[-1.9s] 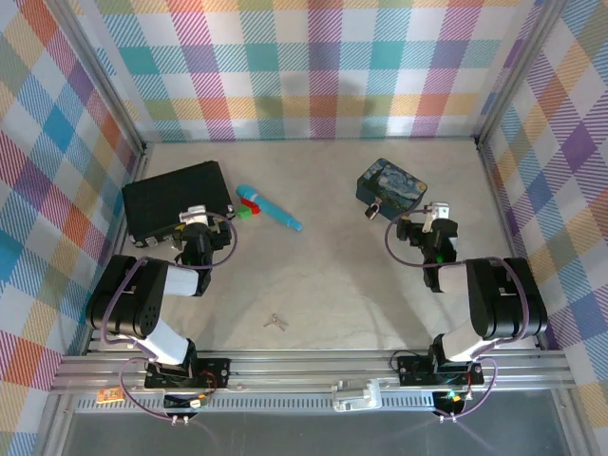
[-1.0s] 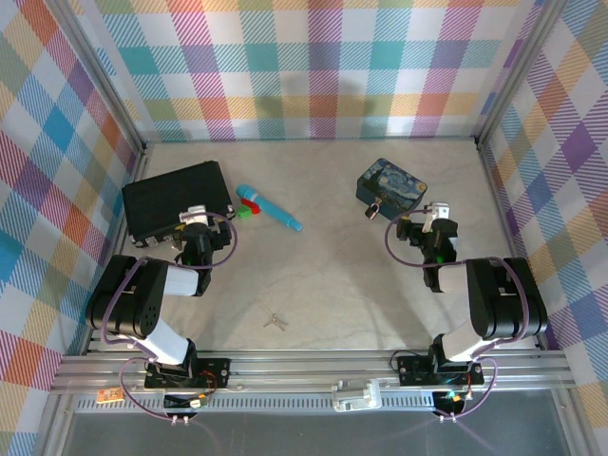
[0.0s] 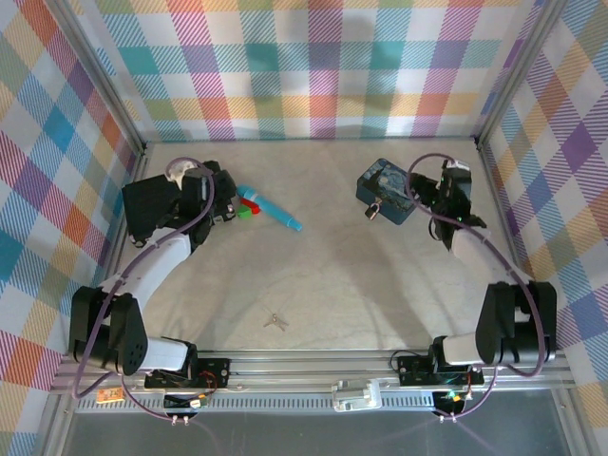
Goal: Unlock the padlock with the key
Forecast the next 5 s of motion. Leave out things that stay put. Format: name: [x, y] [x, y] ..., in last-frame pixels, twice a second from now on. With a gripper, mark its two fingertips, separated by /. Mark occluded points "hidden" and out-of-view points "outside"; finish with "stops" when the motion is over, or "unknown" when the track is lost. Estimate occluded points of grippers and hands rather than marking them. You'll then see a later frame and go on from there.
blue Starry Night tin box: [391, 191] [391, 191] [384, 194] [376, 196] [362, 208] [344, 217] [332, 219] stops
small dark padlock: [372, 210] [372, 210] [369, 214] [366, 219] [361, 233] [352, 244] [344, 244] [344, 244] [344, 244] hidden hidden
robot's left gripper: [191, 195]/[221, 178] [247, 209]/[277, 199] [245, 212]/[276, 202] [246, 206]/[276, 196] [251, 206]/[281, 196] [247, 208]/[277, 200] [215, 222]/[242, 207] [190, 243]/[211, 220] [181, 249]/[198, 223] [182, 249]/[199, 223] [212, 242]/[227, 219]
robot's right gripper: [416, 180]/[447, 191] [407, 186]/[433, 202] [398, 188]/[420, 201] [395, 193]/[408, 199] [379, 207]/[391, 208] [353, 204]/[365, 203] [336, 190]/[359, 185] [279, 301]/[292, 287] [270, 330]/[281, 312] [275, 316]/[277, 313] [296, 289]/[296, 289]

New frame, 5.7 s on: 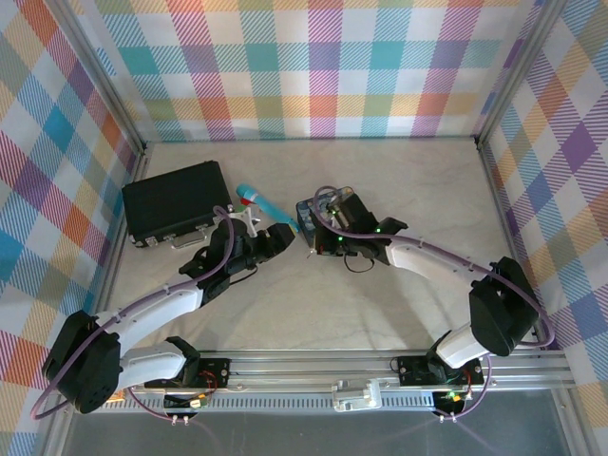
silver keys on a ring: [313, 252] [316, 248] [319, 245] [321, 239] [324, 231] [327, 230] [326, 236] [326, 235] stops
robot's left gripper: [283, 238]/[294, 231] [305, 240]/[314, 237] [313, 242]/[319, 240] [318, 239]/[318, 239] [318, 218]/[318, 218] [320, 226]/[320, 226] [321, 228]/[321, 228] [320, 225]/[320, 225] [303, 218]/[318, 216] [325, 216]/[332, 215] [326, 214]/[326, 214]
robot's right gripper: [318, 244]/[318, 245] [325, 238]/[325, 239] [324, 238]/[325, 238] [326, 239]/[326, 239] [329, 217]/[350, 220] [337, 220]/[344, 218] [329, 232]/[333, 229] [322, 235]/[322, 235] [326, 234]/[326, 234] [322, 231]/[322, 231] [323, 226]/[323, 226]

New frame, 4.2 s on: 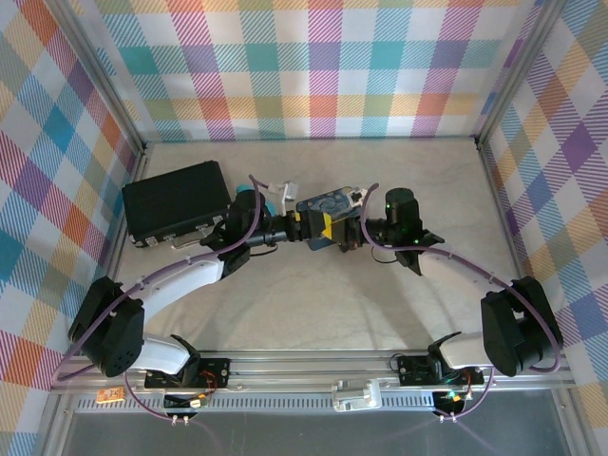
silver keys on a ring: [327, 234] [325, 232] [323, 231] [325, 230] [324, 234] [322, 235] [323, 234] [321, 232] [321, 231] [345, 232] [369, 234]
robot's left gripper: [318, 220]/[329, 219] [325, 215]/[331, 214] [326, 215]/[326, 215] [325, 215]/[325, 215] [326, 218]/[326, 218] [327, 213]/[327, 213] [325, 214]/[325, 214] [323, 212]/[323, 212] [313, 210]/[321, 209] [321, 246]/[337, 244] [328, 257]/[347, 250]
robot's right gripper: [323, 230]/[323, 230] [323, 228]/[323, 228] [323, 227]/[327, 227] [332, 225]/[336, 222] [326, 228]/[328, 226] [322, 227]/[323, 226] [323, 225]/[324, 224] [321, 224]/[321, 224] [324, 224]/[324, 224] [356, 229]/[357, 229] [385, 236]/[385, 236]

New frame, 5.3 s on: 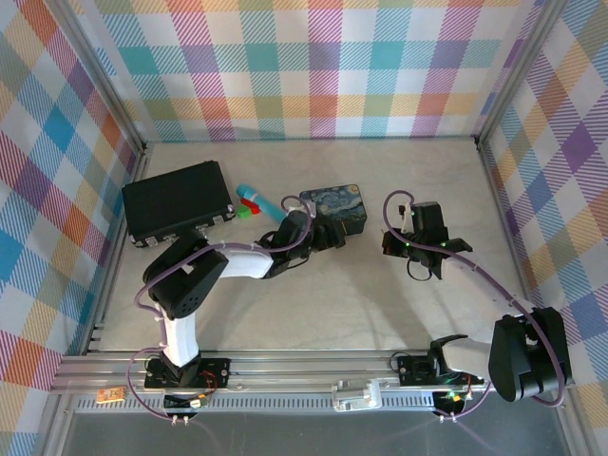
small dark padlock: [340, 240] hidden hidden hidden hidden hidden [347, 230] stops
silver keys on a ring: [384, 235] [380, 236] [378, 235] [379, 234] [378, 234] [373, 238] [362, 250] [356, 250] [354, 245] stops
robot's left gripper: [322, 235]/[341, 228] [320, 233]/[336, 229] [329, 234]/[342, 232] [331, 233]/[338, 232] [335, 232]/[338, 231] [340, 232]/[342, 230] [347, 228]/[349, 226] stops
robot's right gripper: [385, 240]/[386, 240] [381, 243]/[381, 243] [379, 239]/[380, 240] [379, 239]/[380, 239] [381, 239]/[381, 239] [376, 245]/[376, 245] [362, 252]/[362, 252] [357, 252]/[357, 252] [354, 245]/[355, 245] stops

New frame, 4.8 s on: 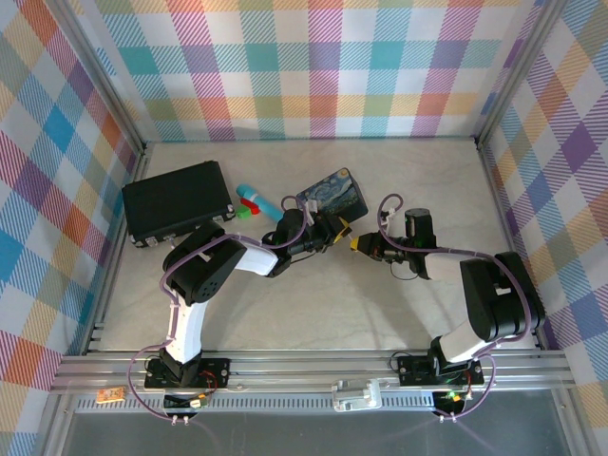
silver keys on a ring: [352, 243] [351, 243] [348, 243] [346, 240] [354, 238] [357, 237] [353, 237] [350, 233] [352, 232] [353, 231] [357, 228]
robot's right gripper: [353, 244]/[353, 244] [352, 243]/[352, 243] [350, 241]/[350, 241] [349, 237]/[349, 237] [359, 229]/[365, 235] [357, 234]/[362, 238] [353, 234]/[356, 236] [352, 232]/[352, 232] [352, 230]/[352, 231] [353, 229]/[353, 230] [355, 226]/[355, 226]

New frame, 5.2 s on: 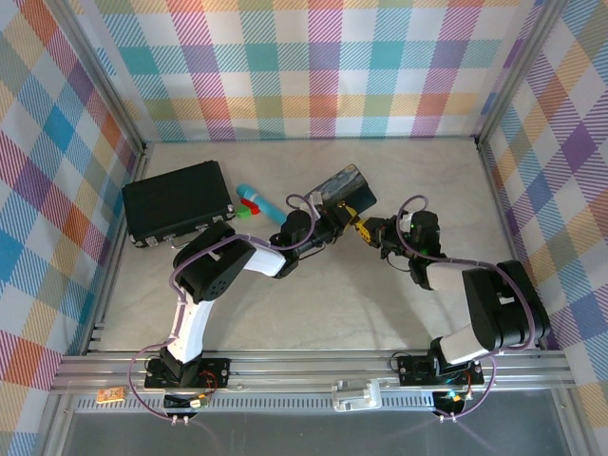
small dark padlock: [352, 218] [346, 220] [346, 223] [346, 224] [345, 228] hidden hidden hidden hidden hidden hidden
silver keys on a ring: [359, 226] [354, 230] [352, 234] [354, 238] [350, 238] hidden hidden hidden hidden [340, 247] [332, 245]
robot's left gripper: [354, 215]/[355, 214] [348, 217]/[348, 216] [348, 220]/[350, 219] [348, 221]/[349, 220] [347, 225]/[349, 224] [340, 233]/[352, 227] [310, 227]/[326, 216] [274, 220]/[289, 207] [270, 223]/[284, 210] stops
robot's right gripper: [358, 224]/[358, 224] [352, 227]/[352, 227] [352, 228]/[351, 233] [357, 235]/[358, 246] [364, 229]/[375, 238] [372, 238]/[390, 243] [349, 239]/[369, 237] [334, 239]/[347, 234] [341, 239]/[350, 235] [343, 236]/[346, 235] [333, 241]/[337, 240]

